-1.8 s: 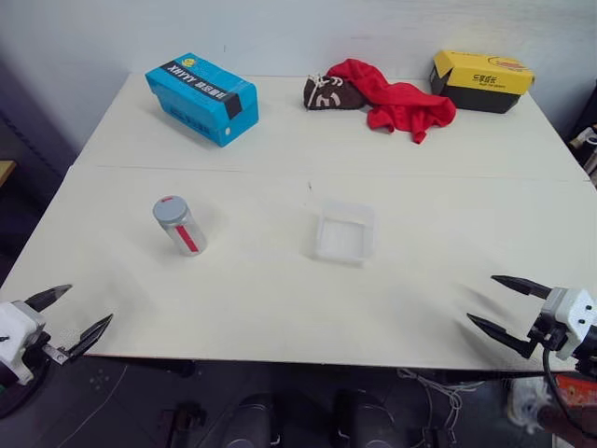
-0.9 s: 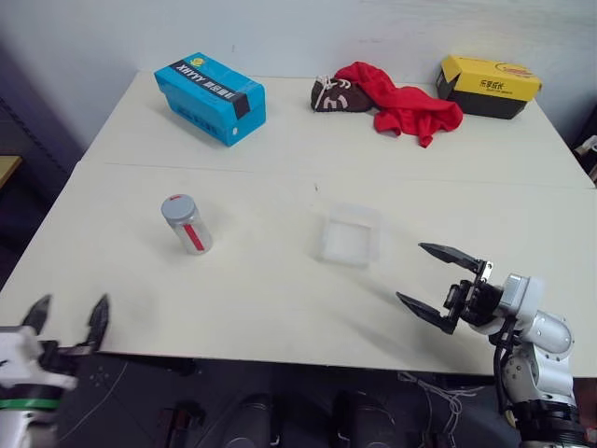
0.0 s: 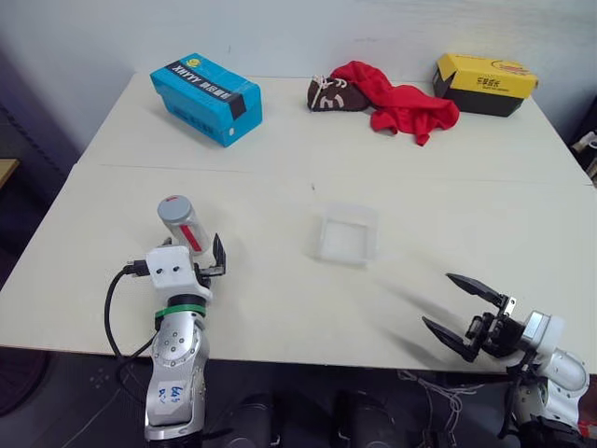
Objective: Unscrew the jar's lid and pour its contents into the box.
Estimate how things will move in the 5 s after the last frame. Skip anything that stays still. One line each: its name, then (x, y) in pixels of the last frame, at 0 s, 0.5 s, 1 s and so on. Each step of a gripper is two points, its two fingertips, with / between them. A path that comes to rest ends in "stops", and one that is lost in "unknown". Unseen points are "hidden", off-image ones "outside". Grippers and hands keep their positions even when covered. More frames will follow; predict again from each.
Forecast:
silver jar with red stripe: (187, 227) (188, 225) (190, 223) (207, 215) (259, 226) (289, 237) (292, 240) (293, 238) (298, 238) (305, 241) (302, 242)
grey lid with red mark: (176, 208) (179, 206) (182, 204) (199, 195) (254, 203) (286, 213) (290, 217) (292, 213) (298, 213) (306, 216) (303, 218)
left gripper: (171, 236)/(216, 232) (172, 226)/(212, 223) (174, 217)/(208, 213) (196, 203)/(226, 215) (255, 209)/(278, 240) (287, 218)/(306, 253) (292, 222)/(310, 257) (294, 220)/(312, 253) (299, 221)/(316, 252) (307, 223)/(323, 255) (304, 225)/(320, 257)
right gripper: (446, 273)/(422, 316) (435, 261)/(408, 305) (423, 249)/(394, 293) (388, 207)/(362, 254) (318, 181)/(297, 231) (280, 186)/(263, 230) (278, 192)/(267, 231) (295, 167)/(288, 221) (295, 164)/(284, 222) (282, 176)/(265, 229) (319, 179)/(308, 225)

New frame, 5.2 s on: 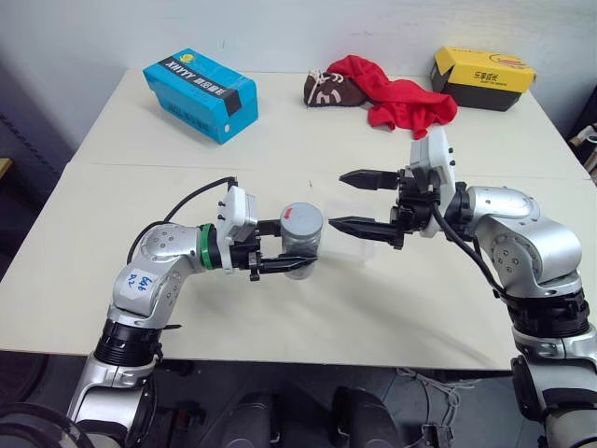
silver jar with red stripe: (300, 243) (300, 243) (302, 244) (303, 242) (291, 204) (305, 181) (340, 159) (362, 165) (372, 163) (342, 155) (331, 172)
grey lid with red mark: (301, 220) (301, 219) (303, 220) (319, 183) (440, 232) (464, 255) (482, 267) (488, 268) (486, 266) (479, 261) (470, 256)
left gripper: (302, 226)/(318, 259) (302, 225)/(318, 258) (304, 227)/(319, 259) (306, 224)/(322, 257) (294, 189)/(310, 218) (304, 165)/(320, 196) (349, 138)/(341, 168) (373, 156)/(386, 164) (382, 161)/(395, 168) (341, 136)/(347, 169) (329, 154)/(347, 182)
right gripper: (339, 178)/(328, 220) (301, 179)/(296, 233) (283, 192)/(275, 245) (298, 163)/(298, 187) (435, 215)/(417, 230) (478, 219)/(450, 246) (451, 248)/(426, 286) (468, 251)/(437, 281) (473, 258)/(439, 285) stops

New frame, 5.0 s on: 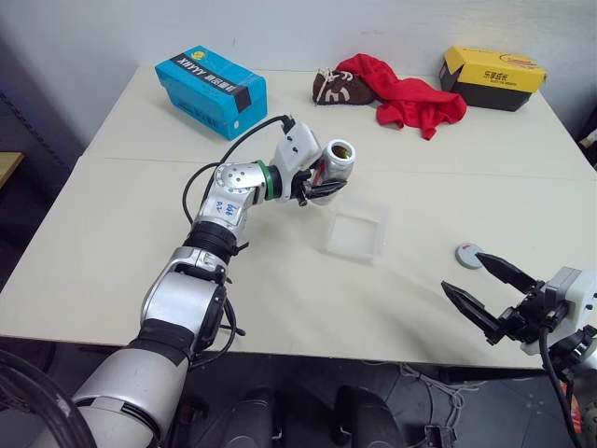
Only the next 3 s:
silver jar with red stripe: (331, 172) (350, 137) (363, 150) (324, 155) (246, 163) (202, 195) (157, 227)
grey lid with red mark: (470, 256) (474, 258) (476, 259) (468, 254) (459, 250) (461, 252) (463, 254)
left gripper: (329, 154)/(347, 182) (353, 130)/(370, 125) (373, 147)/(387, 151) (329, 147)/(346, 159) (239, 155)/(264, 174) (184, 200)/(216, 217) (130, 246)/(169, 259)
right gripper: (475, 254)/(441, 282) (476, 254)/(442, 281) (476, 255)/(441, 280) (468, 250)/(435, 279) (457, 242)/(429, 280) (459, 248)/(433, 288) (460, 254)/(437, 296)

